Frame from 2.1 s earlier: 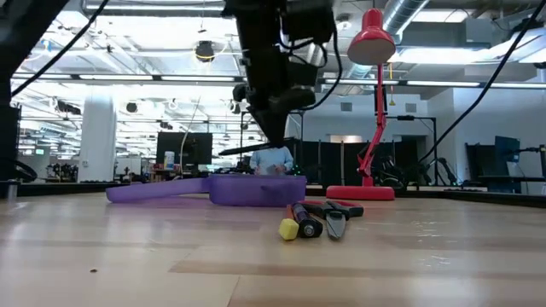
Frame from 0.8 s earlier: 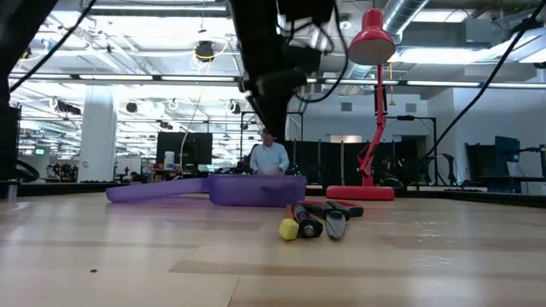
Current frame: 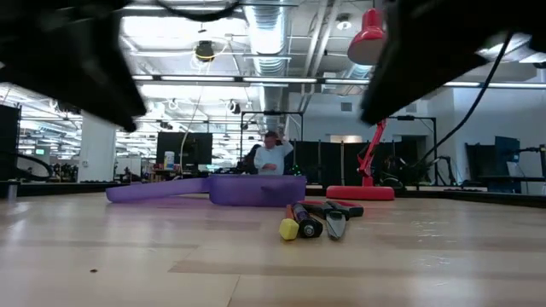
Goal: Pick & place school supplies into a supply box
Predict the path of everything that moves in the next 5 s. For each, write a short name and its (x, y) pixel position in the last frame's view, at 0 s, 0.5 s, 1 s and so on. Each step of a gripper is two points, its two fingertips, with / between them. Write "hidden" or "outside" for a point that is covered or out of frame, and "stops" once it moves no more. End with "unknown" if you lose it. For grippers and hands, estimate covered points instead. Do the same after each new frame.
black-capped marker: (305, 221) (305, 221) (306, 221) (309, 221) (322, 219) (334, 217) (335, 152) (285, 146) hidden hidden hidden
orange pencil with yellow eraser: (289, 222) (289, 222) (290, 222) (287, 222) (267, 221) (247, 220) stops
black and red scissors: (334, 216) (334, 216) (334, 216) (337, 216) (350, 215) (363, 214) stops
robot's left gripper: (154, 113)/(145, 126) (80, 115)/(67, 131) (40, 87)/(23, 101) (32, 82)/(14, 95) (35, 79)/(18, 92) (39, 75)/(23, 87) (48, 76)/(33, 88) (47, 71)/(33, 83) (32, 68)/(14, 80) (32, 68)/(14, 80) (83, 73)/(71, 90)
robot's right gripper: (369, 121)/(368, 111) (270, 151)/(283, 154) (294, 185)/(308, 185) (289, 216)/(306, 214) (319, 234)/(333, 230) (332, 230)/(333, 229) (329, 158)/(329, 157) (279, 141)/(280, 141) (268, 157)/(268, 157) (254, 150)/(257, 150) (233, 96)/(238, 96)

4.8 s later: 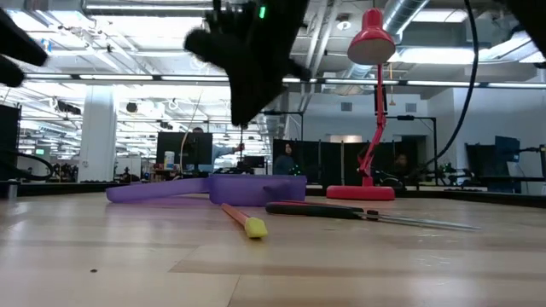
orange pencil with yellow eraser: (243, 220) (243, 220) (243, 220) (243, 220) (243, 220) (243, 220) (245, 220) (255, 220) (249, 218) (221, 180) (242, 130)
robot's left gripper: (48, 63)/(31, 79) (128, 115)/(117, 132) (195, 158)/(178, 170) (241, 183)/(223, 192) (246, 193)/(227, 200) (256, 203)/(237, 208) (251, 217)/(231, 222) (241, 240)/(233, 241) (211, 246)/(210, 247) (185, 201)/(185, 201) (247, 117)/(247, 117)
robot's right gripper: (236, 127)/(241, 127) (286, 47)/(291, 48) outside outside outside outside outside outside outside outside outside

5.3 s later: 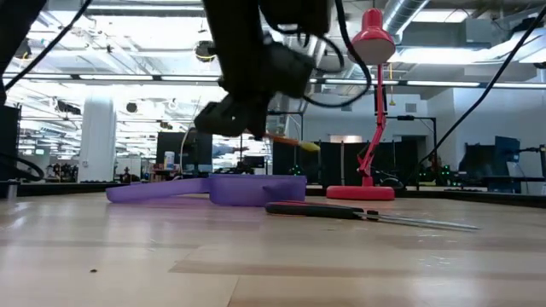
orange pencil with yellow eraser: (270, 136) (269, 143) (261, 137) (259, 145) (260, 150) (257, 152) hidden hidden hidden hidden hidden
robot's left gripper: (259, 135)/(259, 135) (261, 150)/(261, 150) (255, 135)/(255, 135) (253, 149)/(253, 149) (259, 151)/(258, 151) (253, 154)/(253, 155) (255, 156)/(247, 158) (252, 134)/(245, 136) (209, 75)/(205, 79) (72, 91)/(67, 95) outside
robot's right gripper: outside outside outside outside outside outside outside outside (416, 39)/(417, 39) (329, 111)/(332, 109) (268, 151)/(271, 150)

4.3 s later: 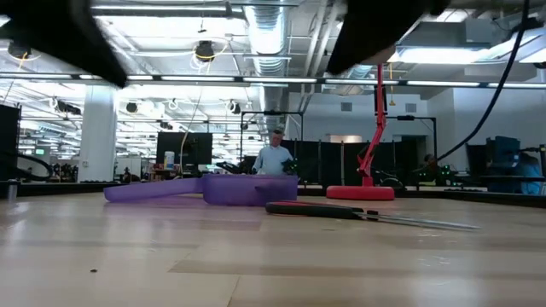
black and red scissors: (367, 214) (367, 214) (367, 214) (367, 214) (367, 214) (366, 214) (365, 213) (402, 215) (430, 217) (440, 217) (443, 217)
robot's left gripper: (135, 79)/(133, 84) (11, 88)/(2, 90) outside outside outside outside outside/(83, 2) (87, 0)/(84, 3) outside/(84, 2) (99, 7)/(96, 10) (100, 8)/(98, 11)
robot's right gripper: (335, 70)/(339, 68) (286, 137)/(290, 136) (271, 171)/(275, 171) (291, 190)/(293, 189) (290, 192)/(292, 191) (287, 193)/(289, 191) (301, 224)/(304, 222) (319, 223)/(322, 221) (355, 225)/(365, 215) (358, 220)/(367, 211) (361, 203)/(369, 194)

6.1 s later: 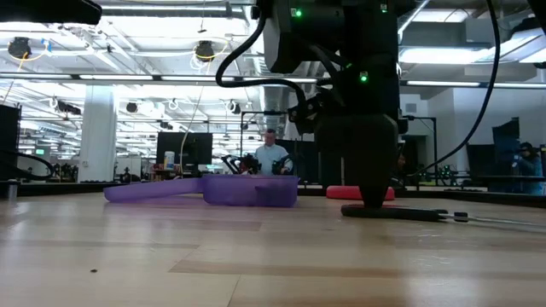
black and red scissors: (446, 216) (447, 216) (447, 217) (448, 217) (450, 217) (451, 217) (452, 216) (448, 215) (441, 215) (435, 214) (435, 214)
robot's left gripper: (102, 15)/(100, 19) (107, 19)/(105, 23) (107, 18)/(106, 22) (107, 20)/(105, 24) (107, 21)/(105, 26) (105, 29)/(103, 33) stops
robot's right gripper: (378, 224)/(380, 218) (373, 225)/(374, 223) (366, 204)/(370, 198) (375, 220)/(381, 208) (375, 223)/(378, 216) (380, 231)/(382, 226) (374, 227)/(375, 224) (367, 209)/(368, 206) (359, 198)/(360, 197) (364, 201)/(365, 200) (350, 204)/(351, 203)

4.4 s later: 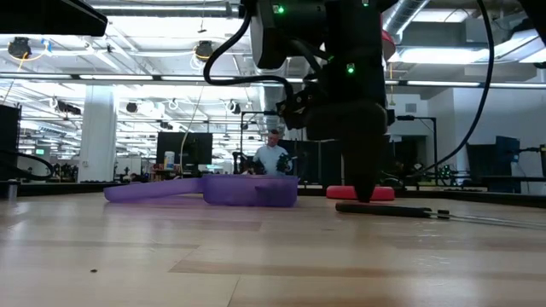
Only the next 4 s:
black and red scissors: (435, 214) (435, 214) (435, 214) (437, 214) (442, 214) (447, 215) (449, 215) (447, 211) (433, 202)
robot's left gripper: (106, 25)/(104, 30) (106, 25)/(104, 30) (106, 26)/(103, 30) (106, 26)/(103, 30) (109, 27)/(107, 32) (119, 33)/(118, 38) (115, 45)/(114, 50) stops
robot's right gripper: (364, 201)/(364, 200) (351, 204)/(351, 203) (351, 204)/(353, 201) (343, 204)/(346, 201) (353, 212)/(356, 208) (370, 202)/(373, 197) (376, 215)/(378, 210) (386, 229)/(386, 228) (372, 212)/(372, 212)

